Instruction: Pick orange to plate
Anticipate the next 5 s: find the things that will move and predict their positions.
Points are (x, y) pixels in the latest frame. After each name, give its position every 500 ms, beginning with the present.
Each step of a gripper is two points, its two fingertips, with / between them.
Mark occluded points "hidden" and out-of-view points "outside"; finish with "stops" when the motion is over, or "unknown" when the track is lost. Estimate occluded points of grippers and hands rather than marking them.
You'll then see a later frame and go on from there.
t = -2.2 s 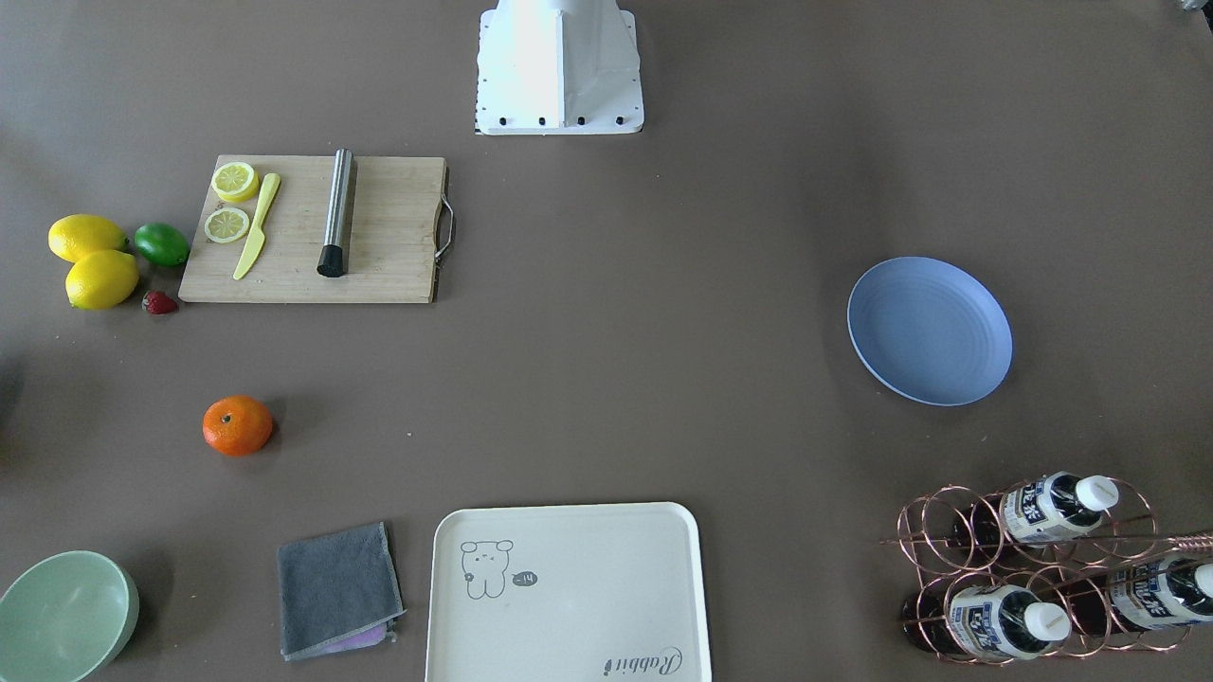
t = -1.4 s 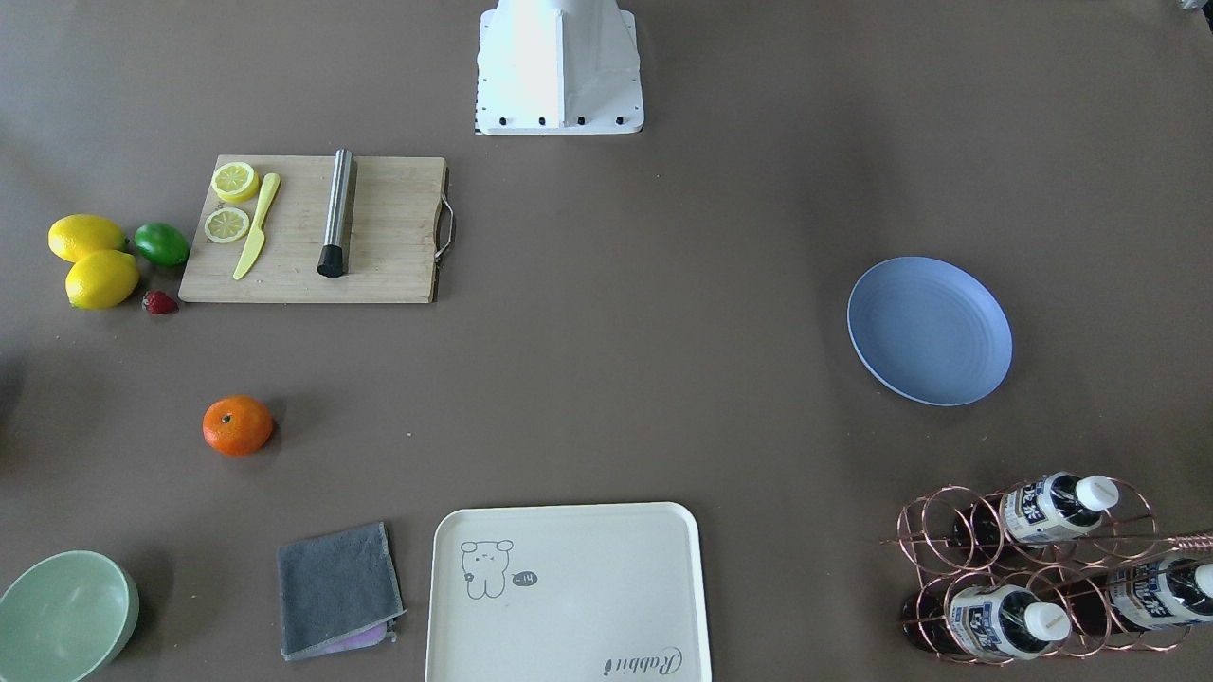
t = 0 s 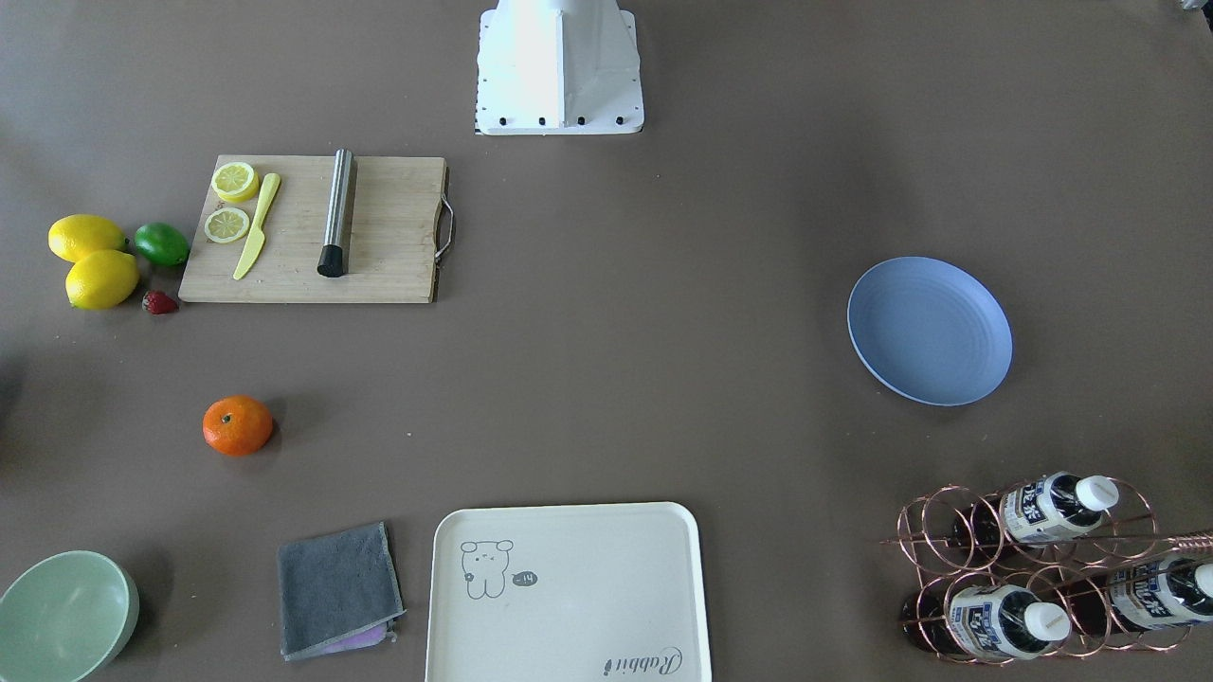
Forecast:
blue plate: (929, 330) (929, 330) (929, 330) (929, 330) (929, 330) (929, 326) (930, 317) (873, 323) (753, 344) (639, 357) (576, 361)
robot's left gripper: outside outside outside/(1159, 269) (1096, 324)/(1038, 312) (1039, 347)/(986, 335) (998, 346)/(958, 336) (983, 331)/(978, 330) (993, 322)/(992, 322) (867, 340)/(865, 340) (694, 343)/(692, 343) (647, 354)/(645, 354)

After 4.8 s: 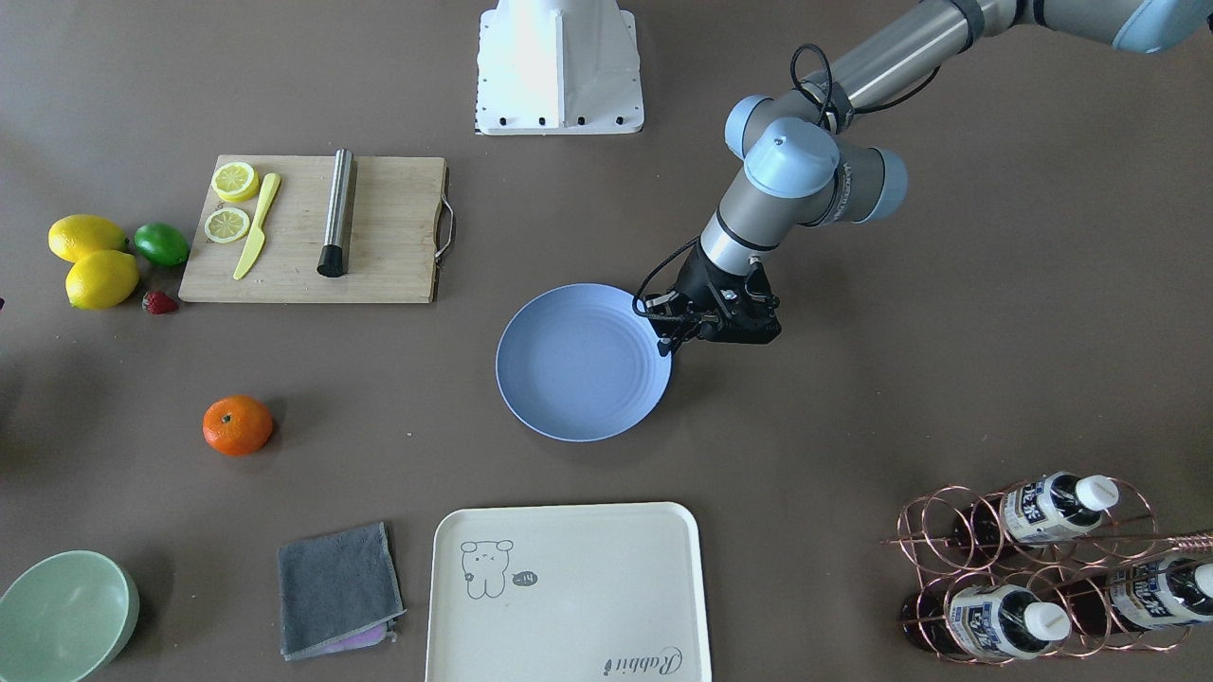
blue plate: (584, 362) (568, 360) (553, 358) (542, 356) stops
orange: (237, 424) (237, 424) (237, 424) (237, 424) (237, 424) (237, 424) (237, 424) (237, 424) (240, 424) (311, 405) (427, 372)
robot's left gripper: (665, 351)/(663, 351) (629, 346)/(626, 346) (686, 341)/(641, 334) (918, 360)/(853, 344) (1207, 338)/(1130, 314) outside outside stops
robot's right gripper: outside outside (8, 320)/outside (90, 357)/(1, 367) (187, 390)/(101, 399) (232, 409)/(149, 417) (268, 423)/(192, 431) (275, 422)/(201, 428) (279, 420)/(209, 427) (298, 418)/(238, 424) (456, 384)/(398, 378)

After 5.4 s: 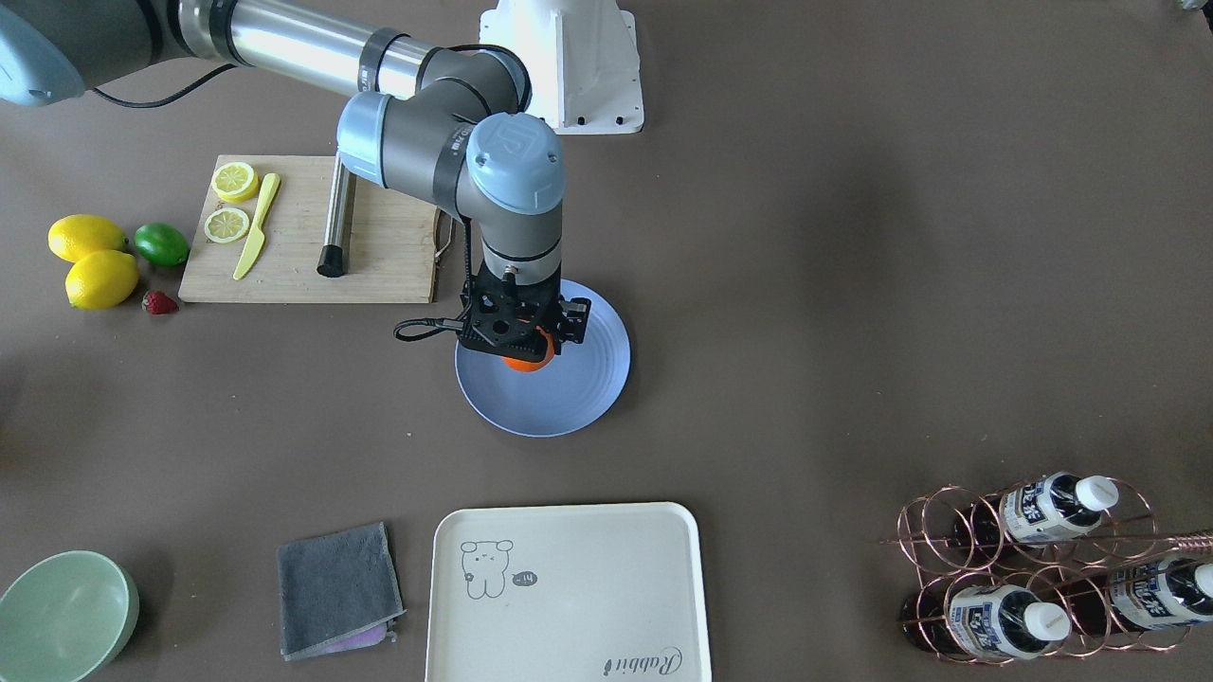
robot's right gripper: (556, 349)/(501, 338) (566, 351)/(513, 339) (575, 350)/(510, 337) (532, 384)/(457, 372) (270, 431)/(176, 431) outside outside outside stops

